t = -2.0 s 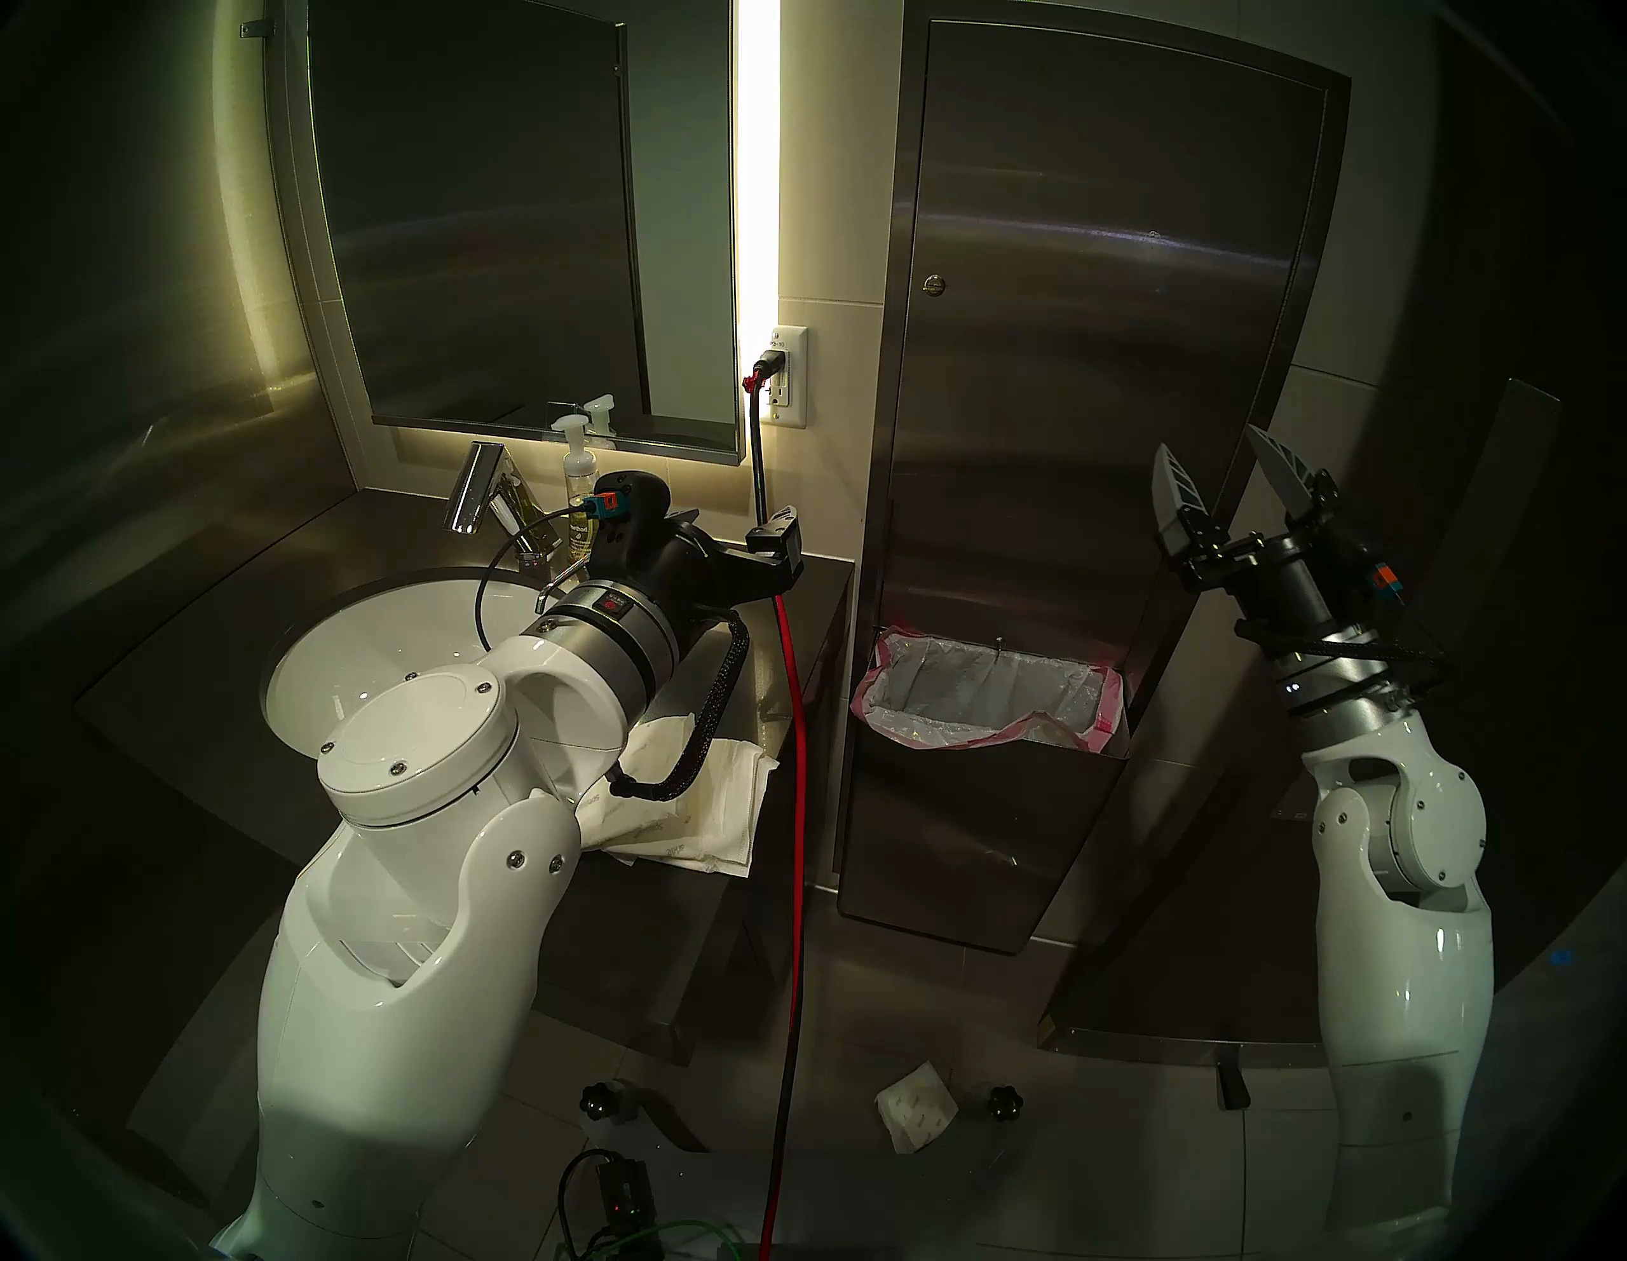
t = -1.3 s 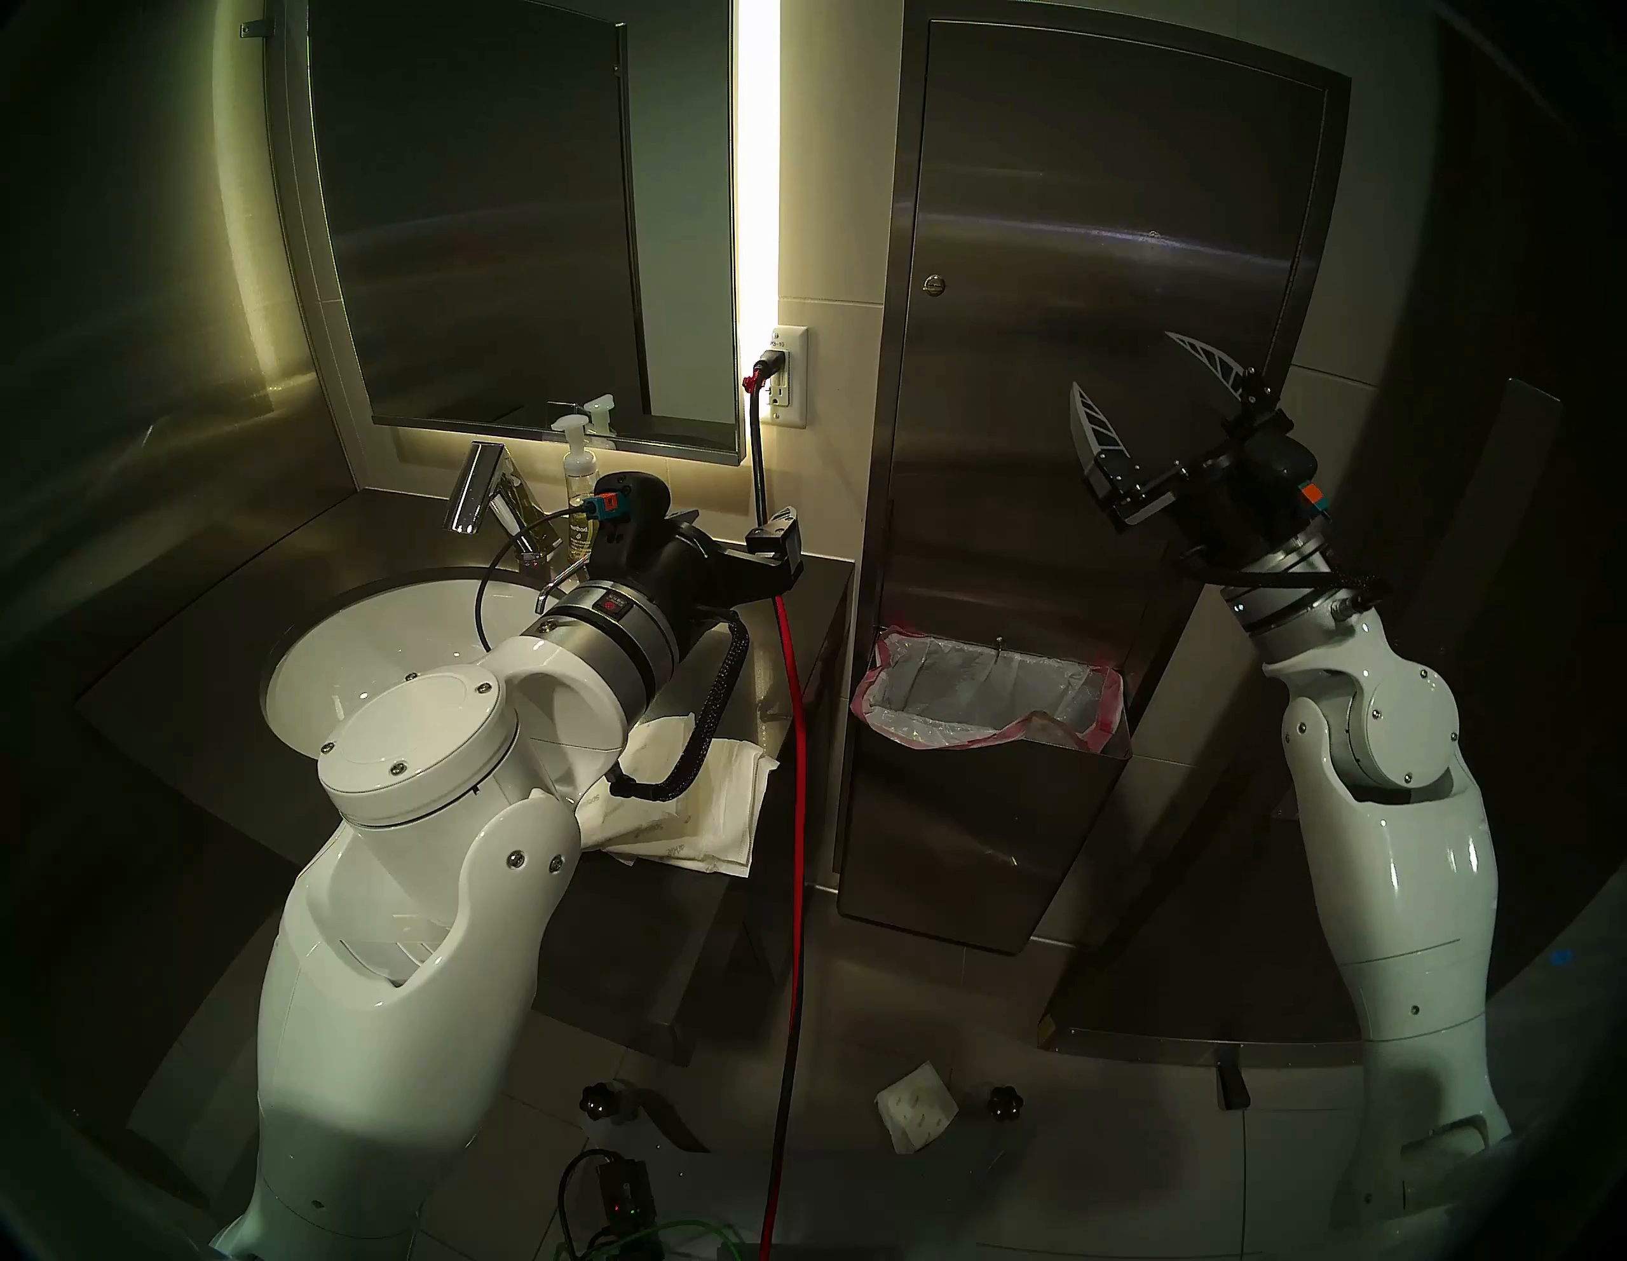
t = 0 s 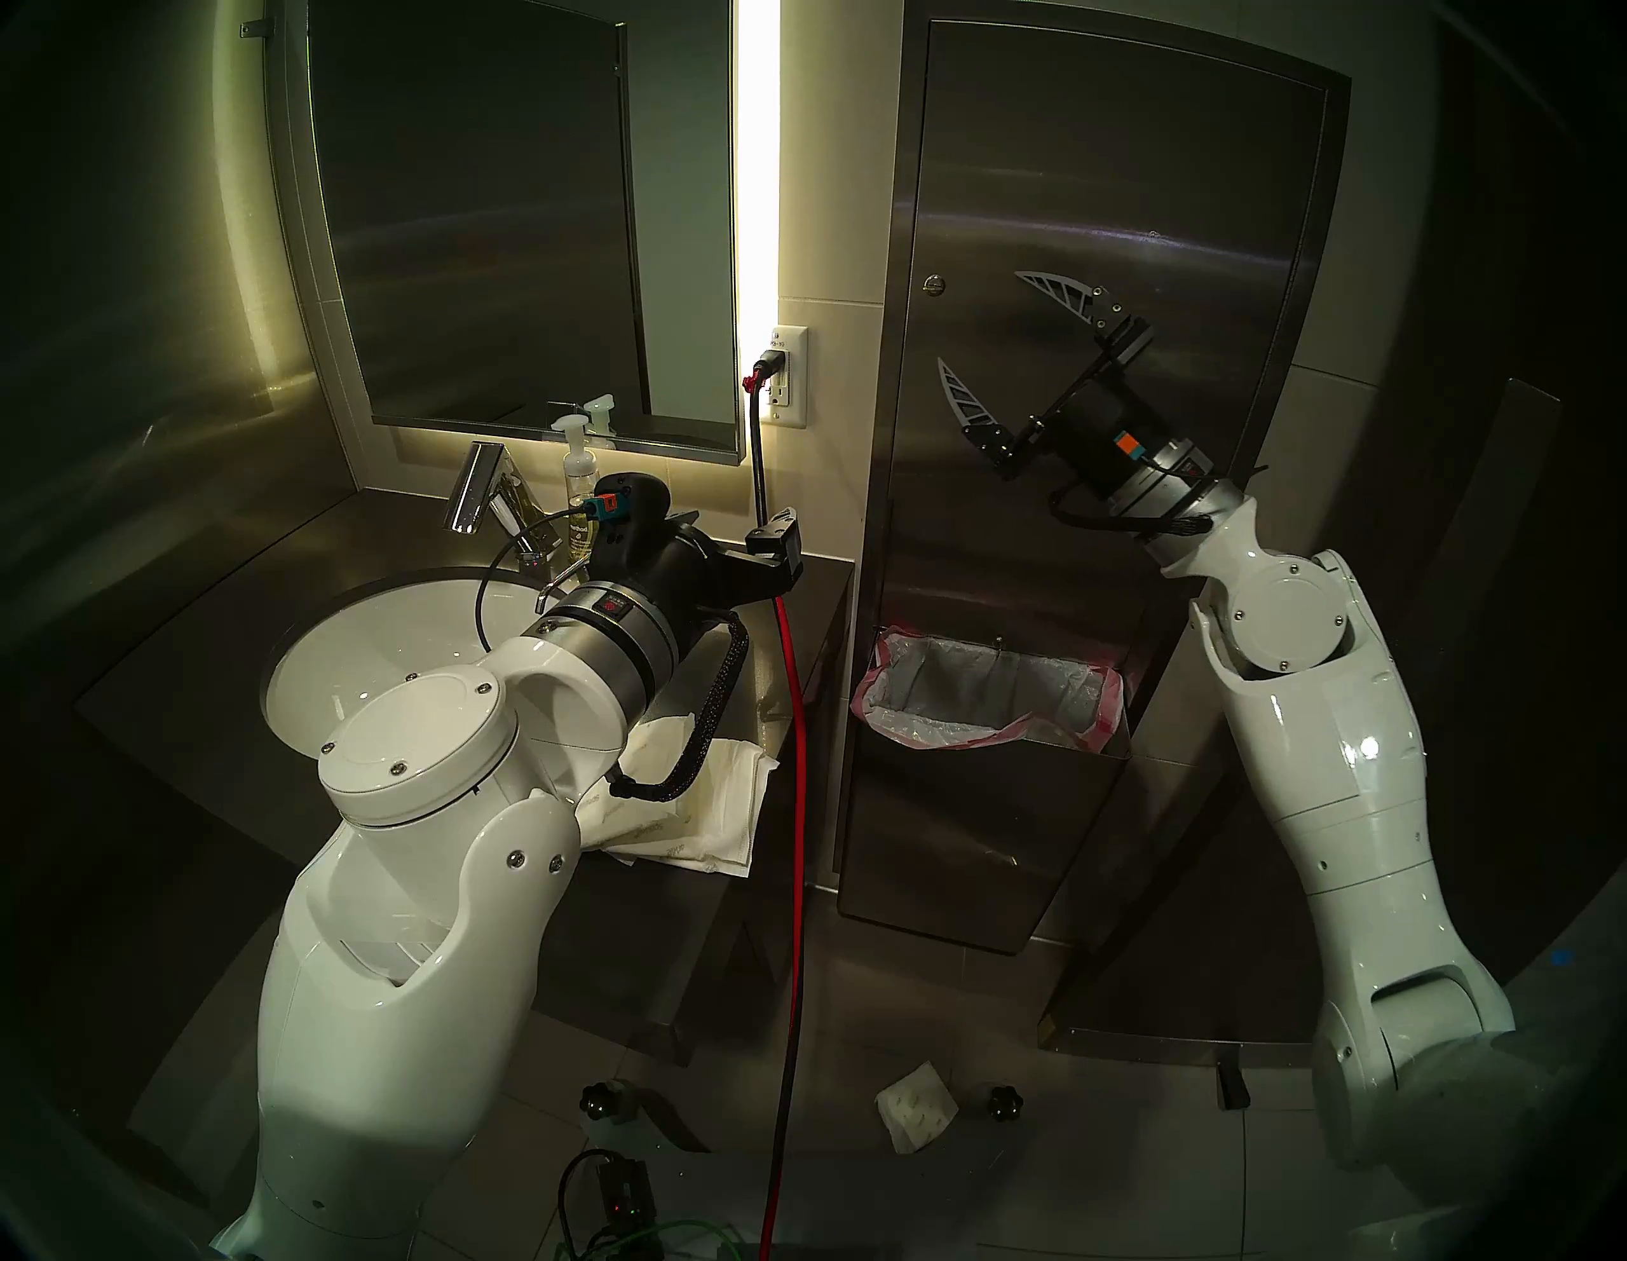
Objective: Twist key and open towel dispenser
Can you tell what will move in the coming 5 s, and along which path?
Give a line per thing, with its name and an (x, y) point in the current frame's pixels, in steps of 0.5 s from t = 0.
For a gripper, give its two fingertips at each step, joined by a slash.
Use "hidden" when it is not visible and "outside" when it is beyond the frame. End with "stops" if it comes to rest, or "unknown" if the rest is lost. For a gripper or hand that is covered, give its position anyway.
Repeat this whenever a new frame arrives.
robot's right gripper: (1054, 310)/(980, 390) (1006, 297)/(940, 373) (980, 279)/(921, 349) (980, 261)/(922, 325) (993, 257)/(933, 316) (1000, 257)/(939, 315) (984, 264)/(928, 325) (976, 254)/(926, 311) (981, 279)/(938, 331) (965, 305)/(953, 321) (958, 290)/(931, 324)

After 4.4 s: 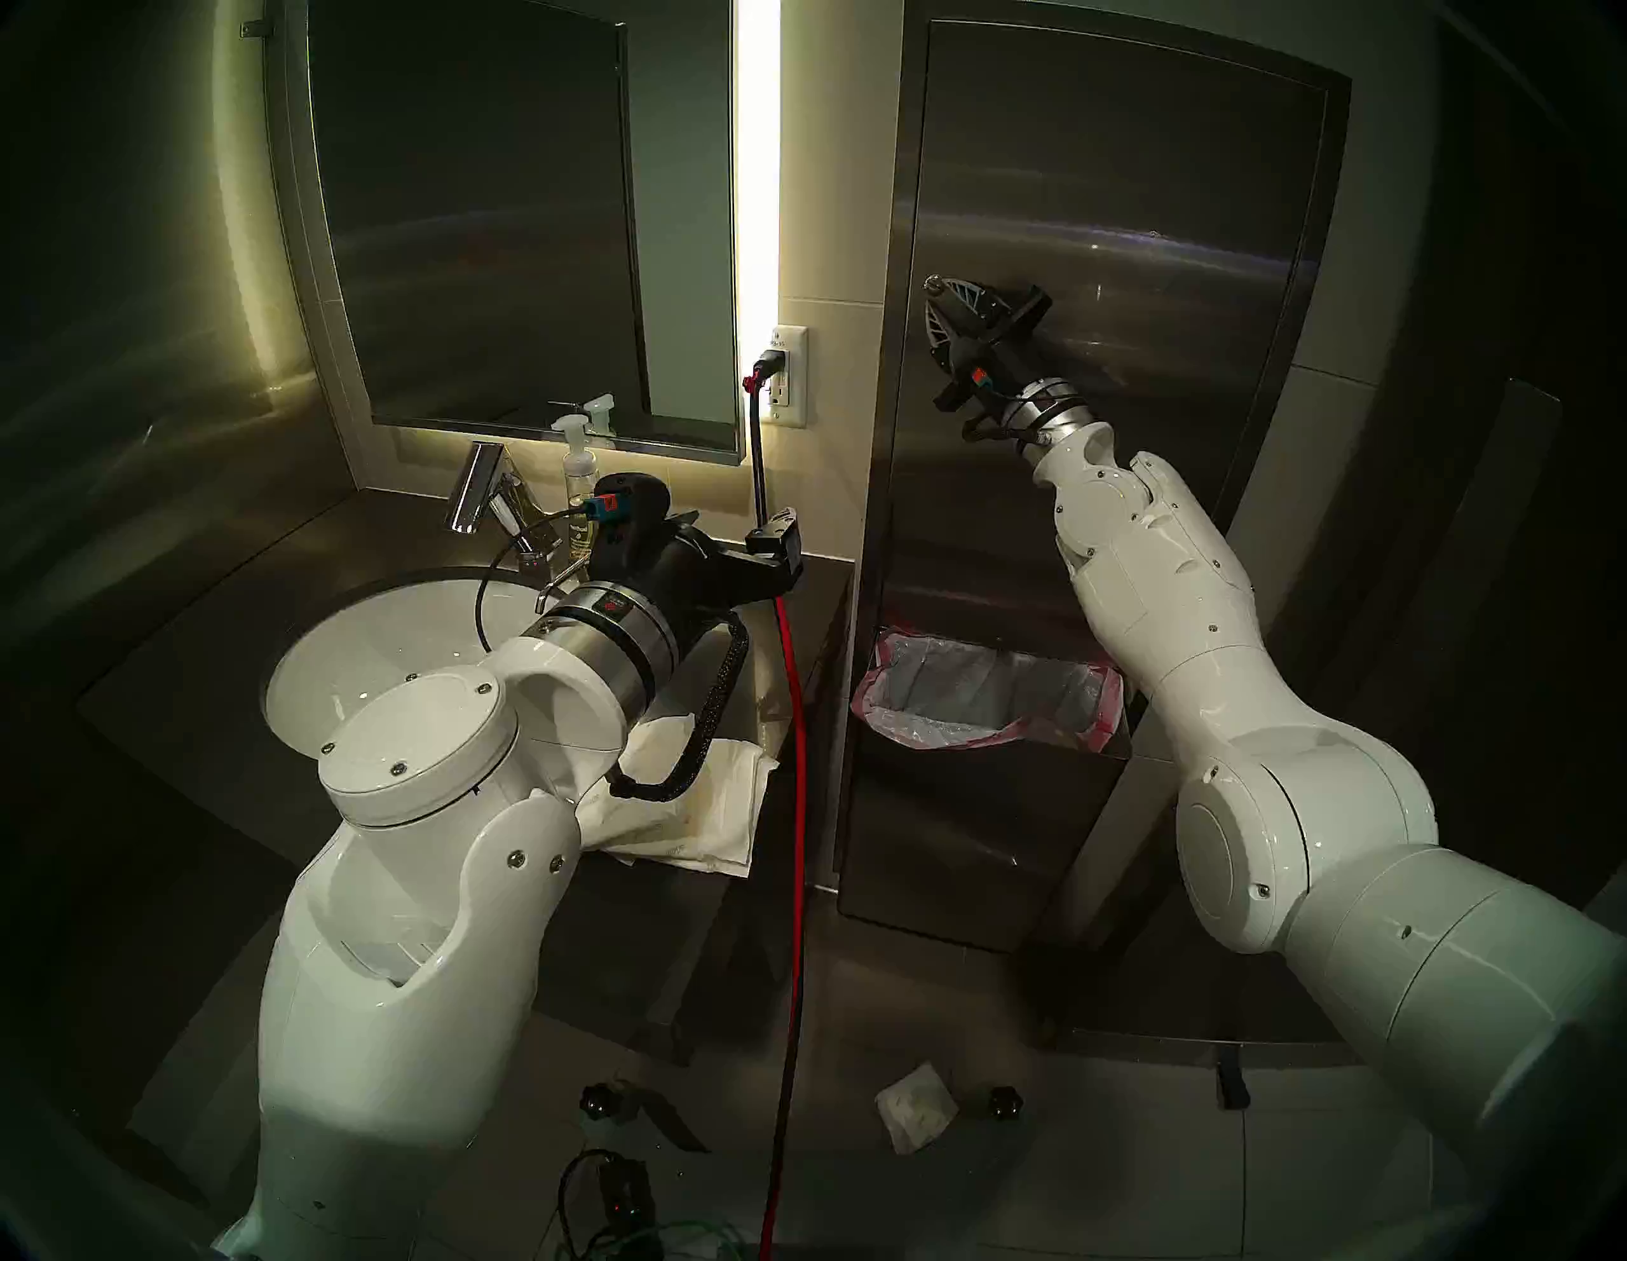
robot's right gripper: (964, 306)/(955, 317) (964, 291)/(936, 325) (945, 280)/(924, 307) (945, 296)/(936, 308) (950, 302)/(949, 304) (972, 316)/(970, 317) (958, 332)/(955, 334) (964, 303)/(912, 354) (986, 273)/(944, 321) (981, 282)/(960, 307) (983, 293)/(957, 324)

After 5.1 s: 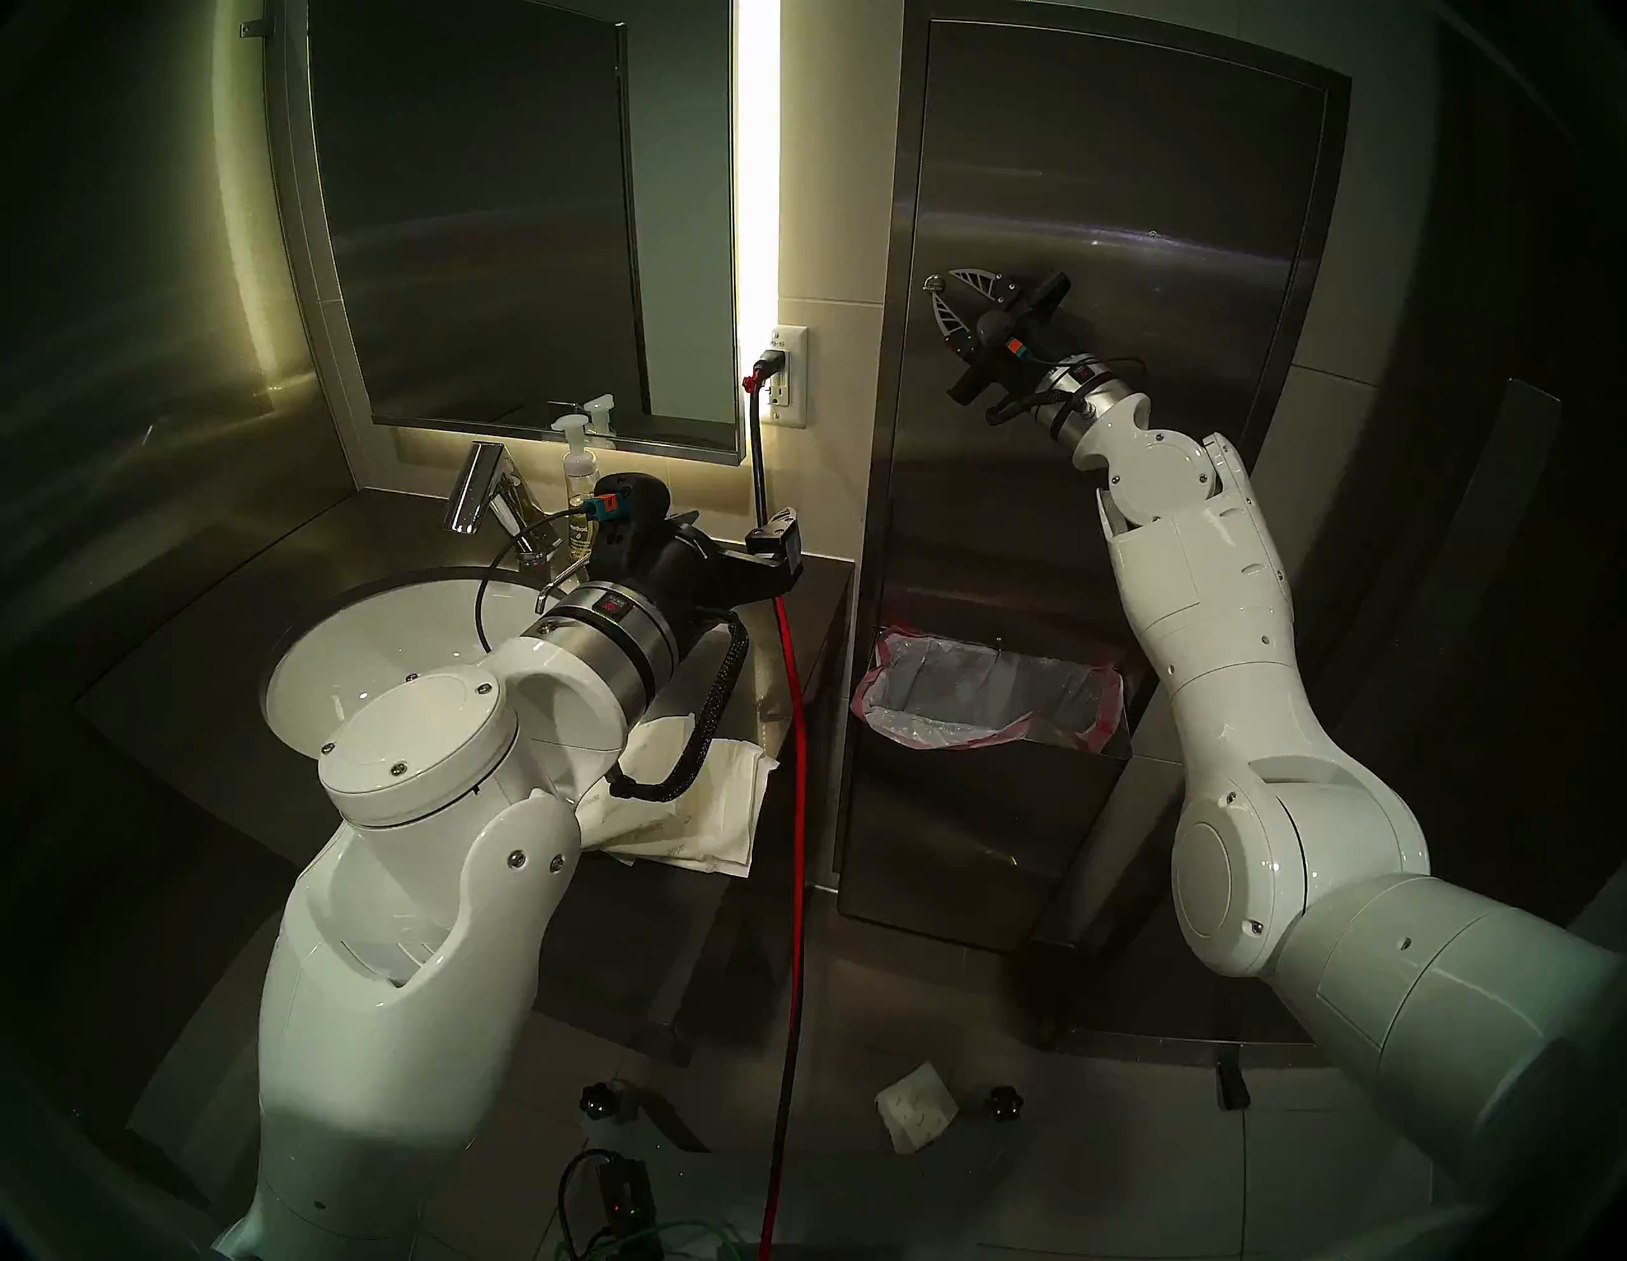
robot's right gripper: (983, 286)/(959, 317) (974, 280)/(951, 308) (966, 291)/(953, 306) (968, 282)/(951, 302) (959, 290)/(952, 299) (960, 294)/(959, 295) (961, 293)/(959, 294) (1097, 197)/(1095, 198) (1063, 204)/(972, 226) (1058, 294)/(969, 306) (1038, 314)/(959, 320)

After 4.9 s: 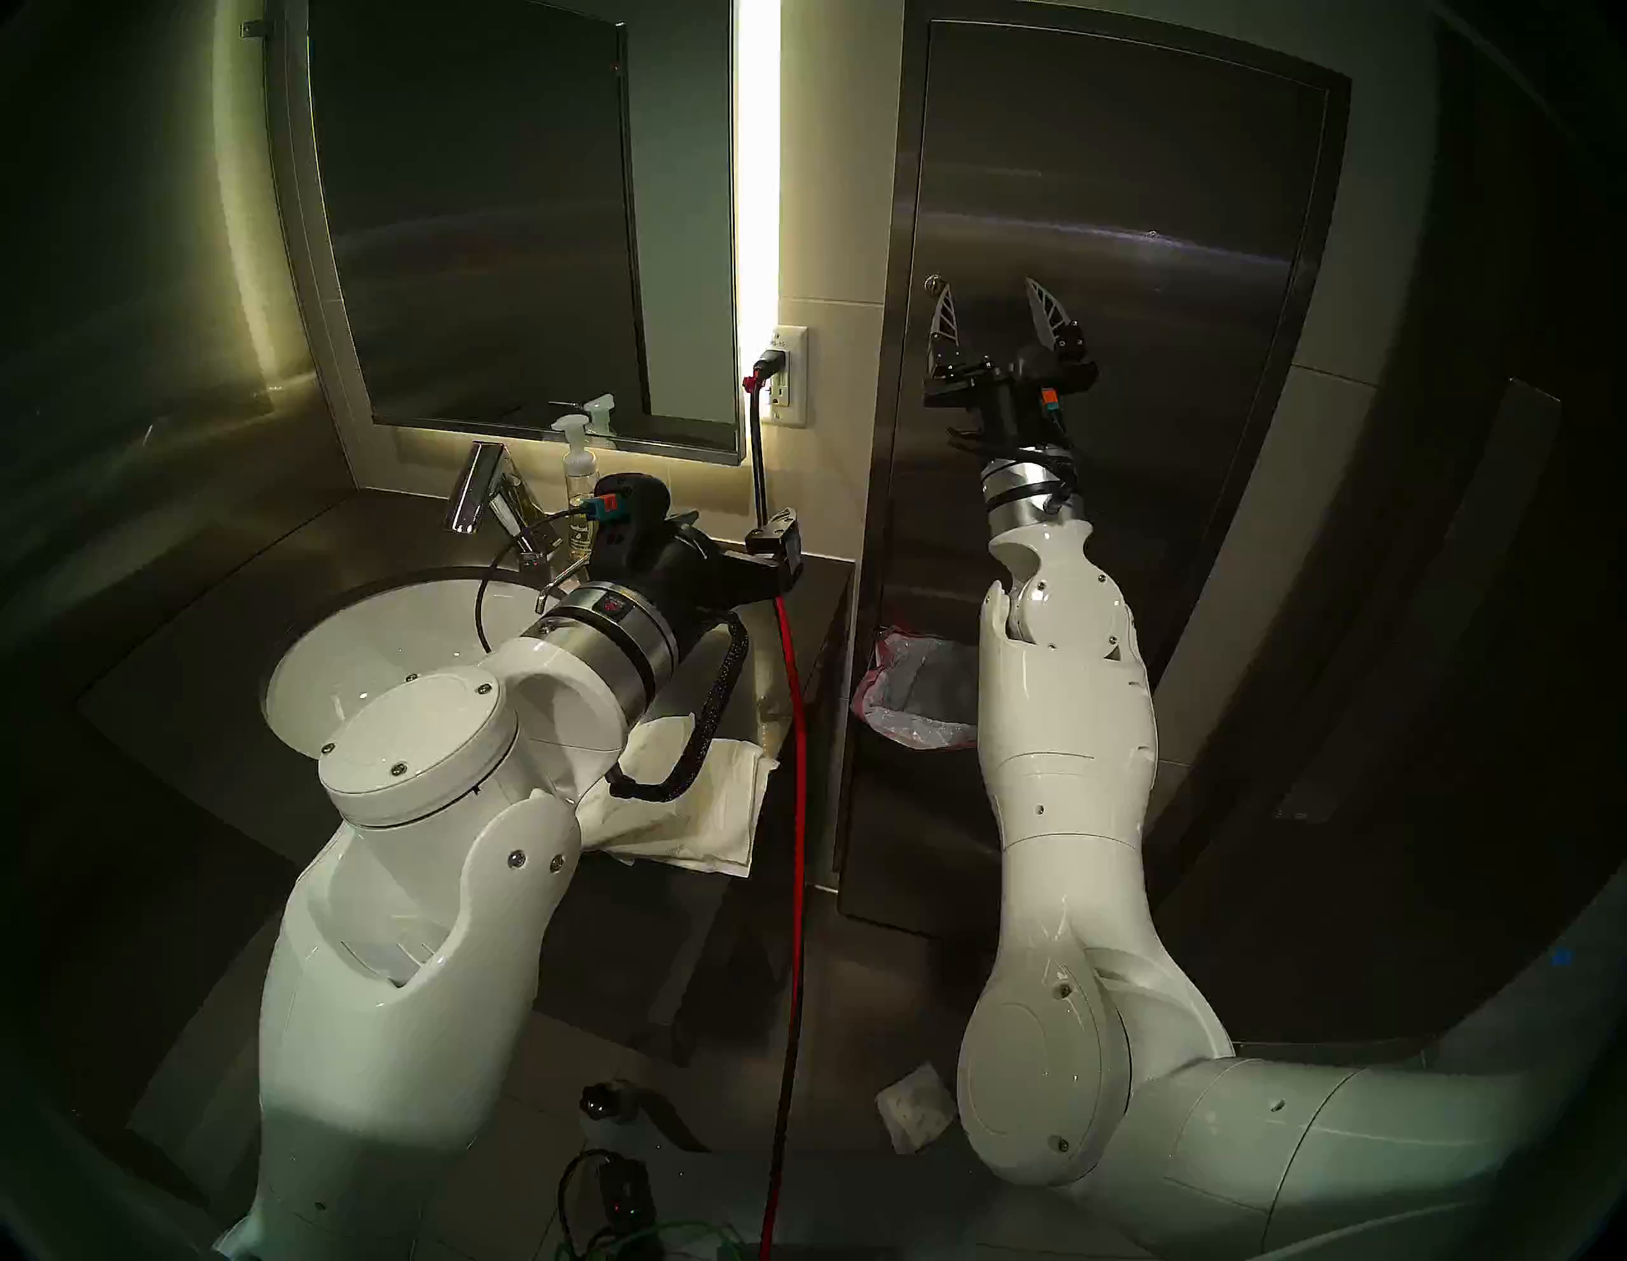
robot's right gripper: (1040, 316)/(958, 324) (1012, 323)/(946, 328) (1016, 304)/(933, 310) (997, 307)/(925, 312) (983, 293)/(927, 296) (966, 312)/(934, 315) (964, 305)/(934, 307) (958, 307)/(934, 308) (950, 306)/(942, 307) (956, 306)/(954, 306) (1010, 348)/(1006, 348)

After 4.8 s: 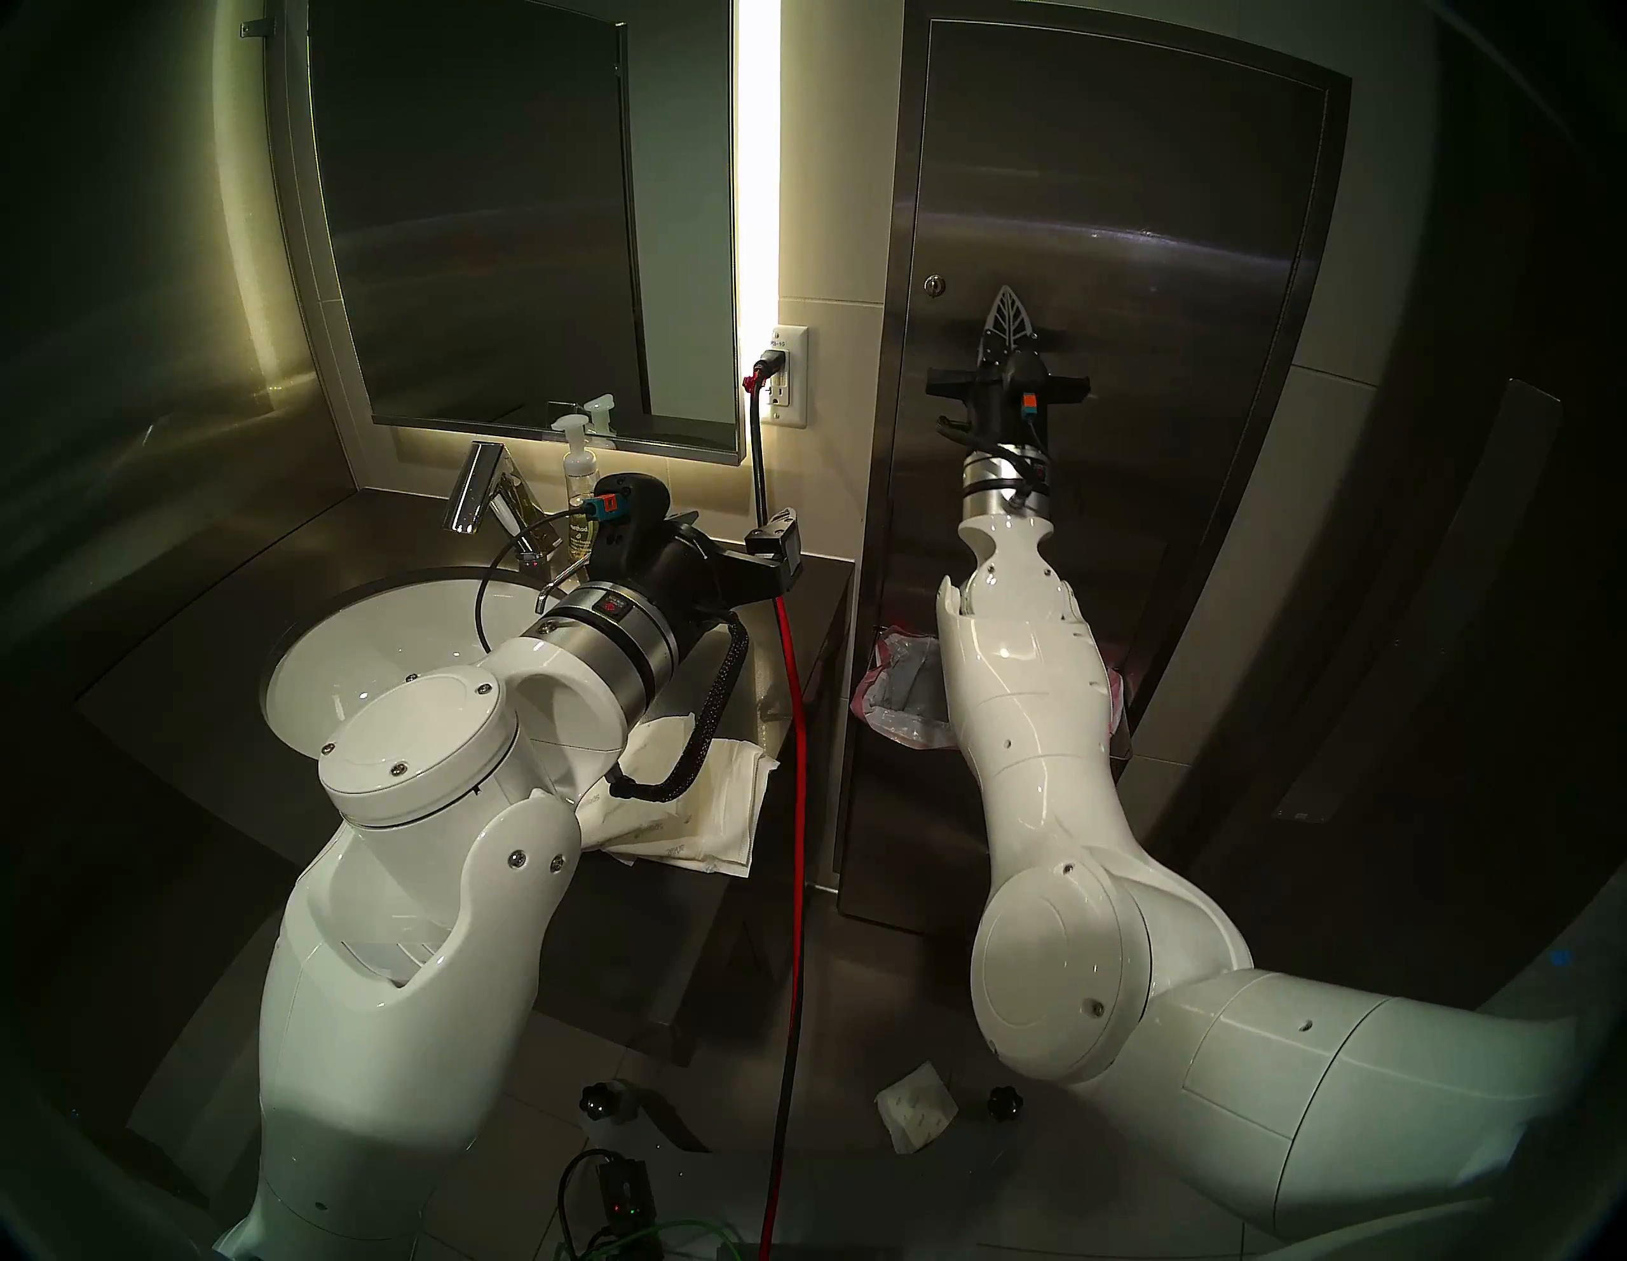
robot's right gripper: (1008, 322)/(1006, 322) (994, 368)/(962, 369) (987, 340)/(925, 340) (965, 321)/(935, 320) (961, 312)/(934, 312) (963, 304)/(935, 304) (961, 296)/(925, 296) (955, 315)/(923, 315) (957, 305)/(931, 304) (950, 299)/(932, 299) (943, 303)/(941, 303)

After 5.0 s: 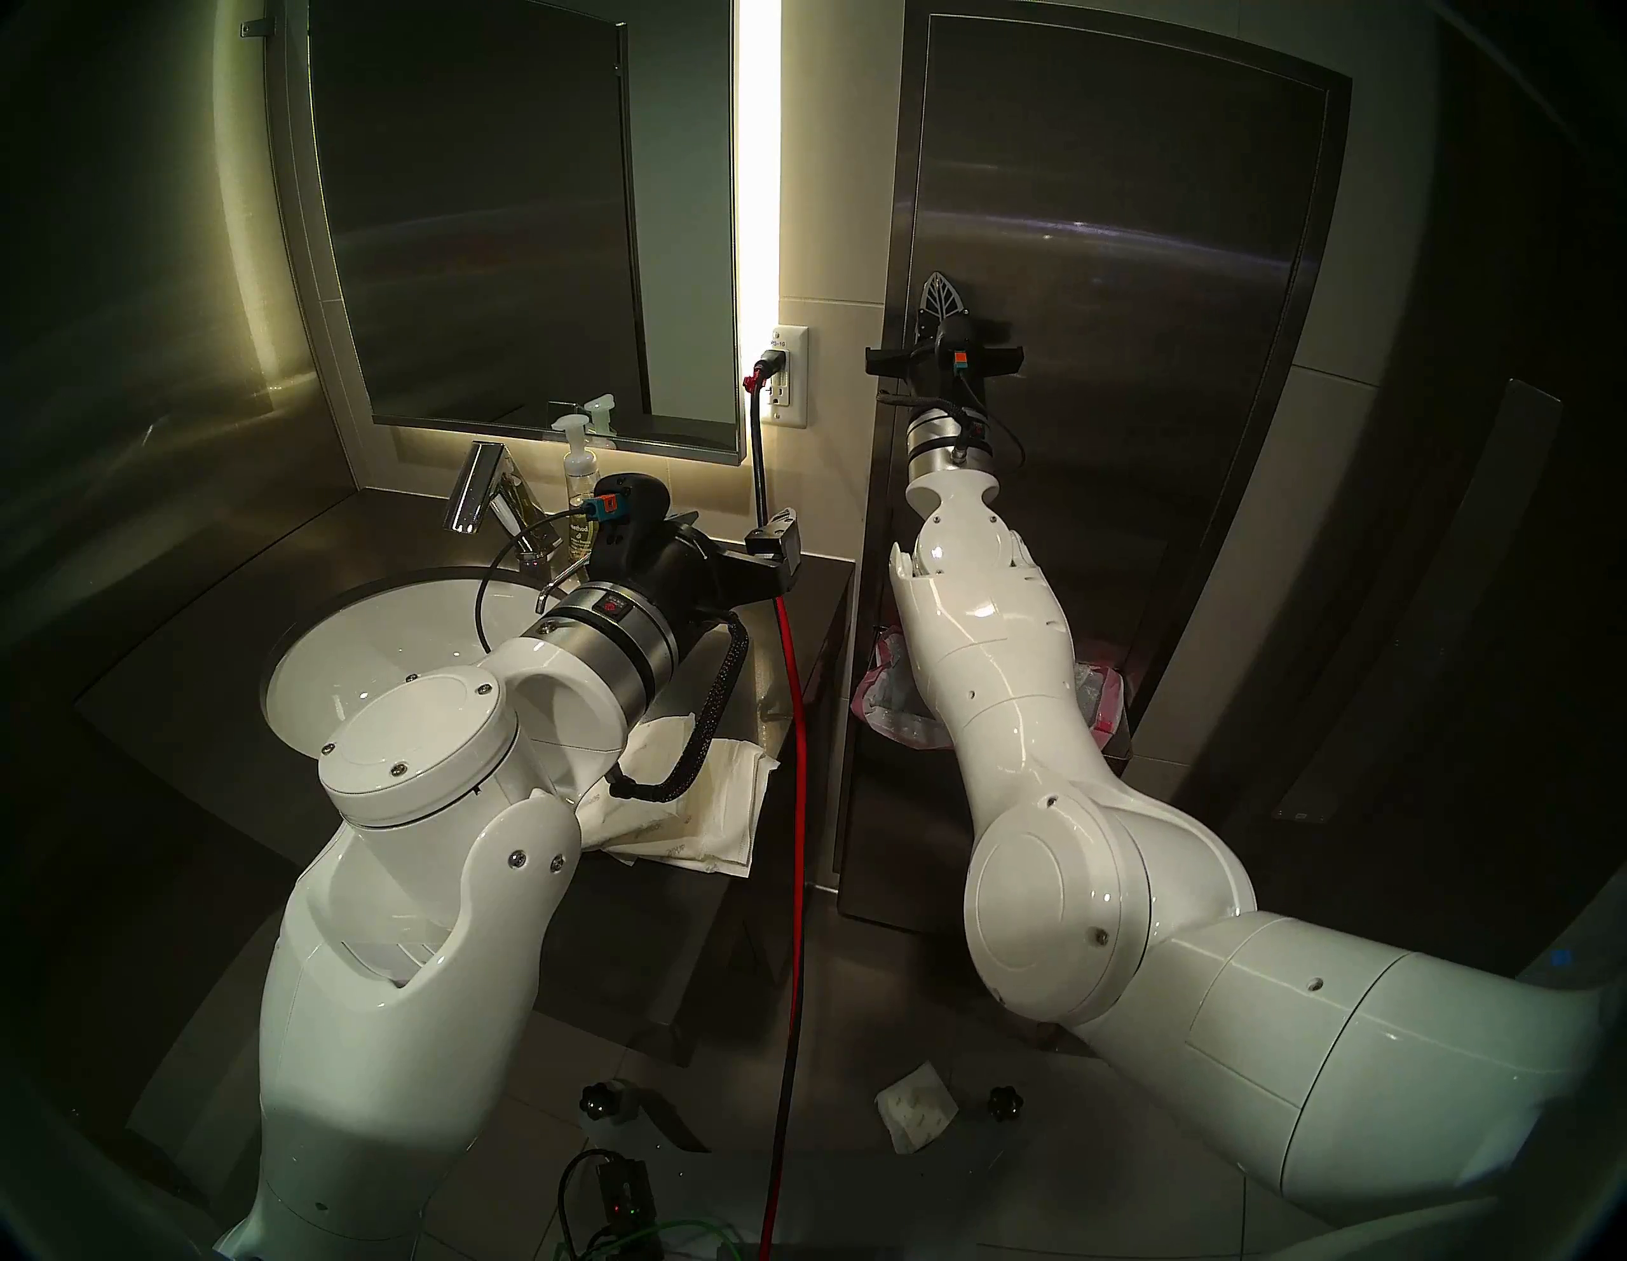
robot's left gripper: (675, 532)/(769, 531) (675, 532)/(769, 532) (675, 533)/(769, 532) (675, 534)/(769, 533) (675, 534)/(769, 534) (675, 534)/(769, 534) (675, 534)/(769, 534) (663, 526)/(757, 527) (696, 510)/(786, 524) (793, 485)/(796, 486) (816, 452)/(819, 453)
robot's right gripper: (943, 303)/(941, 303) (956, 324)/(954, 324) (1058, 398)/(1056, 398) (1208, 497)/(1186, 497) (1263, 611)/(1174, 627) (1257, 661)/(1170, 693) (1303, 614)/(1193, 639) (1348, 612)/(1232, 632) (1347, 630)/(1244, 656) (1345, 639)/(1250, 671) (1344, 642)/(1254, 677)

